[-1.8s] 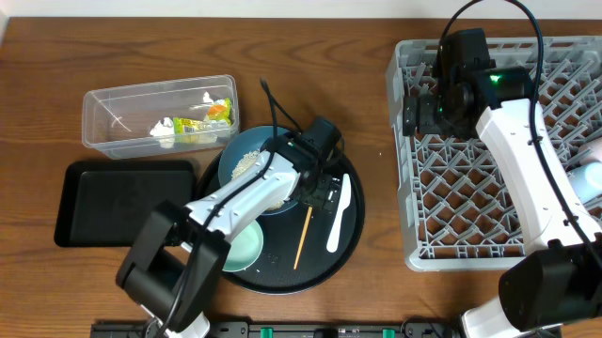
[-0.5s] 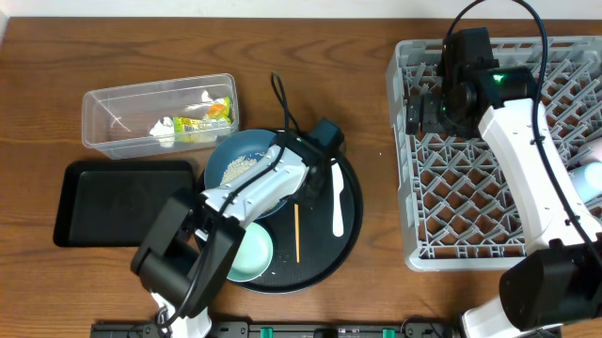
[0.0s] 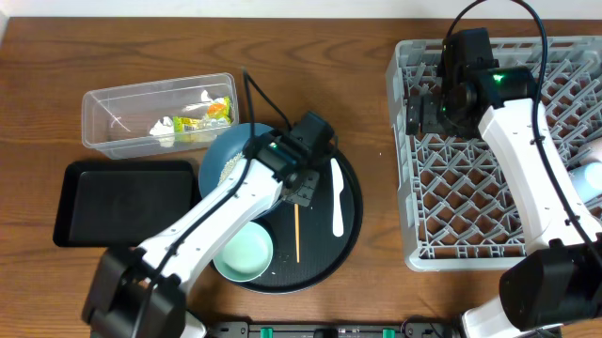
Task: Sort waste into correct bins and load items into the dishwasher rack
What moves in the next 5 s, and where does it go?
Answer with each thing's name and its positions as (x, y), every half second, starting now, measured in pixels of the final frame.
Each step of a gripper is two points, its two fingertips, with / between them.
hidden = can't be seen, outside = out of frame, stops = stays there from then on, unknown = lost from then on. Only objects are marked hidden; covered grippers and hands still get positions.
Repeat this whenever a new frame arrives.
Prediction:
large blue bowl: (246, 170) (201, 169) (155, 184) (147, 172) (138, 161) (138, 157) (139, 156) (139, 160) (136, 157) (140, 171) (166, 161)
white rice: (245, 179) (207, 191) (159, 202) (153, 204) stops
robot's left gripper: (289, 187)/(291, 188) (247, 175)/(248, 175) (196, 163)/(197, 162) (155, 151)/(155, 150) (139, 139)/(139, 139) (135, 134)/(135, 133) (137, 135)/(137, 135) (139, 137)/(139, 137) (130, 139)/(130, 138) (134, 149)/(134, 148) (142, 151)/(142, 150)

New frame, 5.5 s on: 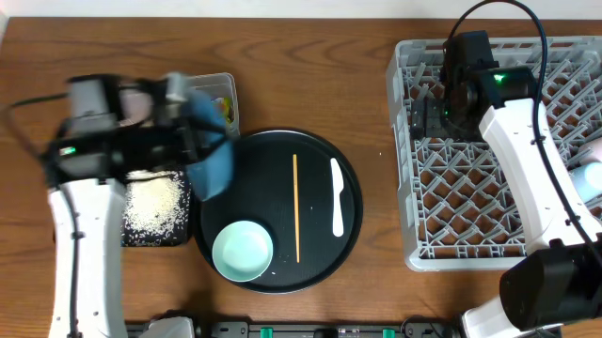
large blue bowl: (207, 146) (280, 155) (306, 173) (293, 183) (293, 182) (292, 183) (299, 161) (326, 103) (476, 32) hidden hidden
robot's left gripper: (235, 134)/(236, 134) (323, 159)/(323, 159) (320, 168)/(346, 172) (230, 158)/(262, 153) (133, 186)/(165, 163) stops
robot's right gripper: (417, 129)/(468, 131) (418, 130)/(468, 133) (417, 129)/(468, 131) (378, 107)/(423, 100) (325, 155)/(361, 143) (322, 181)/(340, 177) (330, 177)/(330, 177) (367, 102)/(367, 102) (578, 5)/(578, 5) outside outside

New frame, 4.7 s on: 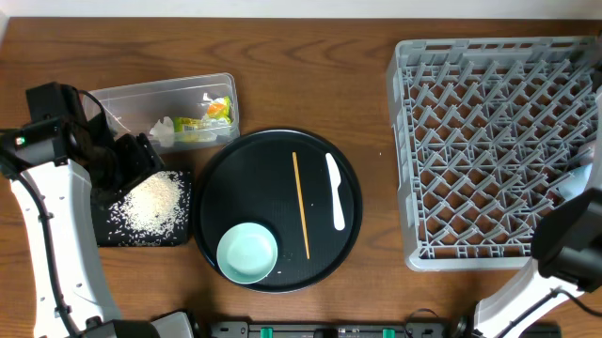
robot's right gripper: outside outside outside outside (577, 64)/outside (521, 33)/(581, 27) (373, 107)/(413, 89) (284, 199)/(313, 170) (260, 248)/(280, 223) (256, 250)/(274, 232) (275, 241)/(275, 241)

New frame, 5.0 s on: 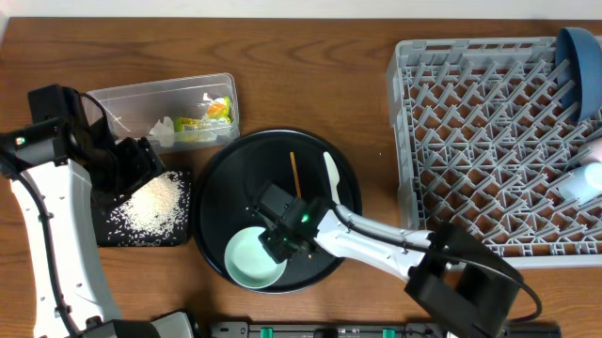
small mint green bowl: (255, 257) (344, 143) (475, 70) hidden (547, 83) (546, 83) (544, 83) (544, 83) (523, 77) (540, 69) (534, 75)
robot's left gripper: (133, 194)/(165, 169) (117, 200)/(152, 174) (84, 220)/(118, 187) (85, 220)/(119, 188) (86, 223)/(120, 190) (86, 224)/(120, 191) (86, 224)/(121, 192) (86, 225)/(121, 192) stops
robot's right gripper: (275, 241)/(275, 241) (367, 104)/(367, 104) (545, 58)/(545, 58) (590, 51)/(590, 51) (574, 62)/(574, 62) (572, 62)/(572, 62) (566, 68)/(566, 68) (568, 64)/(568, 64) (552, 54)/(552, 54) (562, 51)/(562, 51) (557, 61)/(557, 61)

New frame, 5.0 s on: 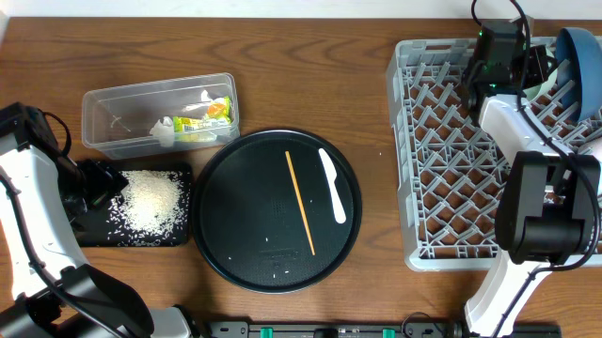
large blue bowl: (580, 73) (580, 73) (558, 77) (535, 80) (528, 82) stops
small mint green bowl: (534, 75) (512, 81) hidden hidden hidden hidden (474, 98) stops
grey dishwasher rack: (508, 153) (508, 153) (503, 152) (497, 151) stops
robot's right gripper: (557, 61)/(557, 61) (512, 69)/(529, 61) (488, 103)/(519, 93) (457, 79)/(499, 74) (362, 116)/(391, 103) (291, 193)/(313, 176) (300, 214)/(317, 204) (298, 214)/(314, 204) (297, 215)/(311, 207) (303, 213)/(304, 213) (302, 214)/(302, 214)

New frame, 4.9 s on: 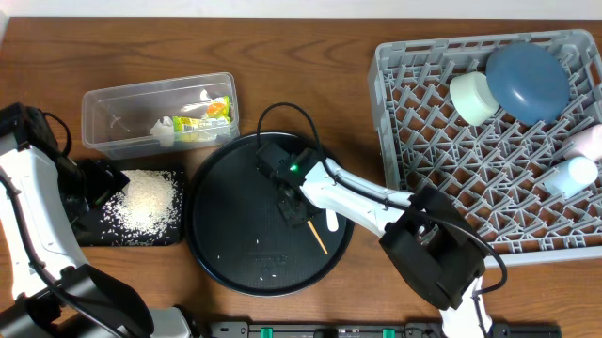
wooden chopstick: (301, 207) (305, 185) (394, 116) (431, 120) (428, 134) (427, 140) stops
robot's right gripper: (303, 213)/(303, 213) (307, 187)/(307, 187) (397, 128)/(397, 128) (433, 128)/(433, 128) (421, 134)/(440, 130) (369, 125)/(391, 120) (327, 203)/(347, 198) (324, 217)/(343, 213) (330, 222)/(343, 220) stops

